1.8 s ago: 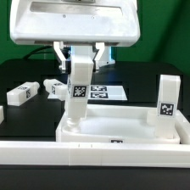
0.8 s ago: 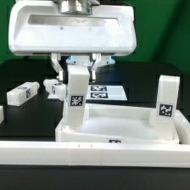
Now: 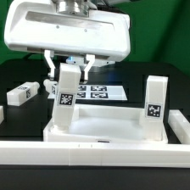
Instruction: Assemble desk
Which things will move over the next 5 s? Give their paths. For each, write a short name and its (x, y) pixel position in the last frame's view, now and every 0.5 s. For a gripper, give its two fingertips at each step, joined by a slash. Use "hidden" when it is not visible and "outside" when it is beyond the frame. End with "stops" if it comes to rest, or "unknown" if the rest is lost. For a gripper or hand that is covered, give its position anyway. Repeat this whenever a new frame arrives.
white desk leg: (66, 97) (67, 100) (67, 102) stops
gripper: (58, 81)/(77, 83) (48, 80)/(87, 84) (45, 78)/(86, 82) (47, 61)/(88, 62) (57, 67)/(98, 64) (64, 68)/(103, 61) (52, 73)/(91, 71) (48, 76)/(87, 74) (46, 82)/(87, 79) (47, 83)/(88, 80) (45, 89)/(87, 86)

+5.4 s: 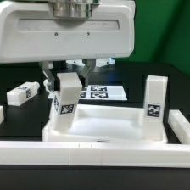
white desk leg: (66, 102) (61, 100) (57, 98) (56, 98) (53, 95) (47, 93) (42, 93) (42, 93) (49, 95) (59, 97) (70, 100)
white desk top: (105, 127) (103, 126) (100, 125) (100, 125) (98, 124) (93, 124) (91, 124) (96, 124) (104, 125) (112, 125) (121, 126)
white desk leg: (154, 109) (150, 108) (146, 108) (145, 108) (141, 108) (136, 107) (134, 107) (139, 107) (150, 107) (161, 105) (171, 103)
gripper: (55, 90)/(79, 88) (54, 87)/(72, 86) (47, 83)/(66, 81) (47, 84)/(65, 82) (43, 78)/(61, 78) (34, 75)/(52, 75) (34, 75)/(52, 75) (29, 75)/(44, 75) (32, 76)/(45, 75) (53, 79)/(61, 78) (66, 80)/(74, 79)

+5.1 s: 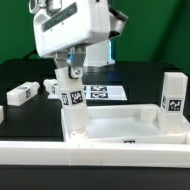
white desk leg: (72, 100) (71, 100) (70, 101) (67, 102) (64, 102) (64, 103) (64, 103) (66, 101) (66, 101) (69, 101) (84, 102)
white desk top: (123, 126) (123, 126) (123, 126) (123, 126) (123, 126) (123, 126) (123, 126) (119, 127) (115, 127) (118, 125) (115, 121)
white desk leg: (173, 103) (173, 103) (173, 103) (173, 103) (173, 103) (173, 103) (173, 103) (169, 104) (166, 105) (169, 102) (163, 94)
gripper: (66, 80)/(74, 79) (64, 81)/(73, 80) (62, 81)/(68, 80) (57, 82)/(69, 81) (39, 83)/(71, 81) (35, 82)/(74, 80) (39, 87)/(81, 85) (56, 89)/(76, 88) (54, 90)/(73, 89) (55, 90)/(72, 89) (70, 92)/(83, 92)

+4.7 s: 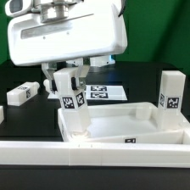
white desk leg: (72, 101) (93, 102) (102, 102) (101, 102) (101, 102) (101, 102) (100, 102) (100, 102) (99, 102) (110, 102) (112, 102)
white desk top: (121, 124) (110, 120) (113, 120) (112, 120) (112, 120) (112, 120) (112, 120) (110, 120) (108, 120) (114, 119) (112, 119)
white desk leg: (171, 101) (158, 89) (159, 87) (159, 88) (159, 88) (159, 88) (158, 88) (157, 88) (156, 89) (160, 86) (159, 87)
gripper: (59, 91)/(75, 90) (78, 92)/(88, 92) (89, 93)/(96, 94) (86, 92)/(112, 92) (77, 94)/(116, 91) (76, 96)/(117, 92) (82, 96)/(119, 92) (89, 96)/(106, 95) (89, 96)/(107, 95) (102, 96)/(117, 96) (100, 96)/(124, 97)

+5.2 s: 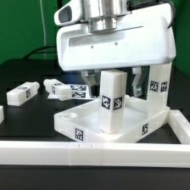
white desk leg: (112, 102) (112, 102) (112, 102) (112, 102) (113, 102) (113, 102) (114, 102) (116, 102) (119, 102) (125, 102) (131, 102)
white desk leg: (159, 88) (159, 88) (159, 88) (159, 88) (159, 88) (159, 88) (157, 87) (156, 87) (154, 86) (149, 84) (145, 83)
gripper: (99, 96)/(131, 96) (97, 97)/(137, 94) (95, 97)/(134, 93) (101, 95)/(138, 90) (101, 96)/(139, 90) (101, 96)/(136, 89) (107, 93)/(128, 89) (108, 93)/(124, 90) (112, 91)/(130, 91) (125, 92)/(140, 94) (119, 91)/(149, 95)

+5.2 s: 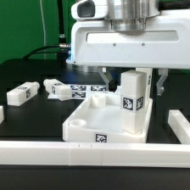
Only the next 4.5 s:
white desk leg: (133, 102) (133, 102) (133, 103) (133, 103) (134, 103) (136, 103) (140, 103) (142, 103) stops
white desk top: (111, 118) (111, 118) (111, 118) (111, 118) (111, 118) (114, 118) (122, 118) (126, 118) stops
white desk leg: (143, 82) (143, 82) (143, 82) (144, 82) (142, 82) (145, 82) (157, 83) (163, 84) stops
gripper: (117, 92)/(154, 94) (116, 95)/(154, 91) (118, 96)/(150, 88) (126, 95)/(141, 91) (126, 94)/(141, 91) (128, 93)/(146, 93) (134, 92)/(149, 95) (132, 91)/(153, 96) (126, 92)/(164, 94) (124, 94)/(163, 91)

